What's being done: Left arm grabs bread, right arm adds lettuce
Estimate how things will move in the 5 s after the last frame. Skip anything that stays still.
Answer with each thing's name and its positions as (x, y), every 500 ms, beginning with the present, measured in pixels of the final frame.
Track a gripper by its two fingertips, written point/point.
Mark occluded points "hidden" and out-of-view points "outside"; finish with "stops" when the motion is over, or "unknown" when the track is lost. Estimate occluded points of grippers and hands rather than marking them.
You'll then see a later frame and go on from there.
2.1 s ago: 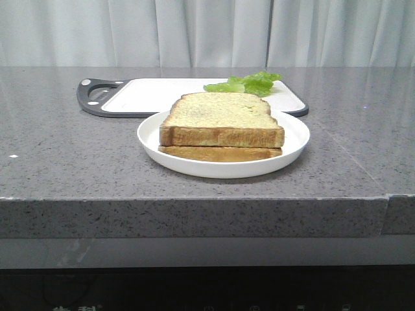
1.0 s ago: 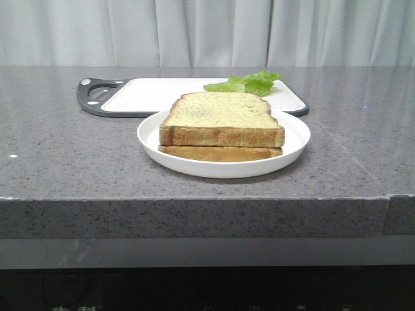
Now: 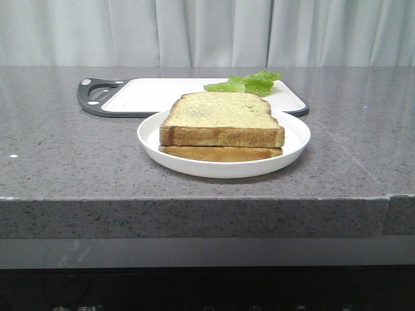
top slice of toast bread: (222, 119) (222, 119) (222, 119) (222, 119) (223, 119) (223, 119) (222, 118) (165, 24) (35, 40) (29, 42) (26, 43)
robot's left gripper: outside outside outside (114, 67)/(145, 51) (167, 107)/(194, 92) (175, 126)/(201, 113) (189, 115)/(193, 113) outside outside outside outside
robot's right gripper: outside outside outside outside outside outside outside outside outside (364, 36)/(401, 56) (286, 41)/(311, 62)

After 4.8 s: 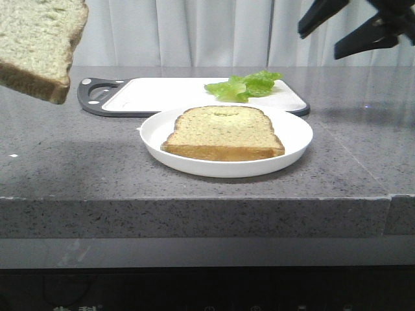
top slice of toast bread: (26, 43) (26, 43) (26, 44) (26, 44) (26, 44) (26, 45) (25, 45) (24, 47) (31, 40) (79, 16) (222, 25)
bottom slice of toast bread: (222, 134) (222, 134) (222, 134) (222, 134) (222, 134) (222, 134) (222, 134) (228, 135) (249, 139) (263, 143) (264, 143)
green lettuce leaf: (243, 86) (242, 83) (240, 79) (236, 66) (229, 47) (222, 37) (216, 65) (221, 101) (228, 116) (231, 125) (232, 126)
white round plate: (226, 141) (226, 141) (226, 141) (226, 141) (226, 141) (226, 141) (226, 141) (229, 142) (245, 144) (257, 146) (258, 147)
robot's left gripper: outside outside outside outside outside outside outside outside outside outside (183, 17)/(186, 12)
robot's right gripper: (308, 30)/(336, 52) (269, 62)/(290, 81) (240, 78)/(250, 88) (241, 41)/(243, 44) outside outside (217, 40)/(218, 45) (211, 72)/(222, 96) (243, 75)/(265, 96) (334, 20)/(362, 29) (384, 9)/(413, 18)

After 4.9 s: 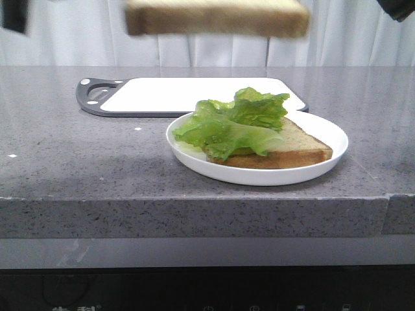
top slice of toast bread: (217, 14) (239, 65) (256, 107) stops
bottom slice of toast bread: (263, 143) (268, 143) (272, 144) stops
white round plate: (257, 146) (262, 147) (266, 148) stops
robot's left gripper: outside (212, 105)/(215, 100) (191, 93)/(213, 56) (23, 10)/outside outside stops
robot's right gripper: outside/(411, 9) (390, 62)/outside (398, 39)/outside outside stops

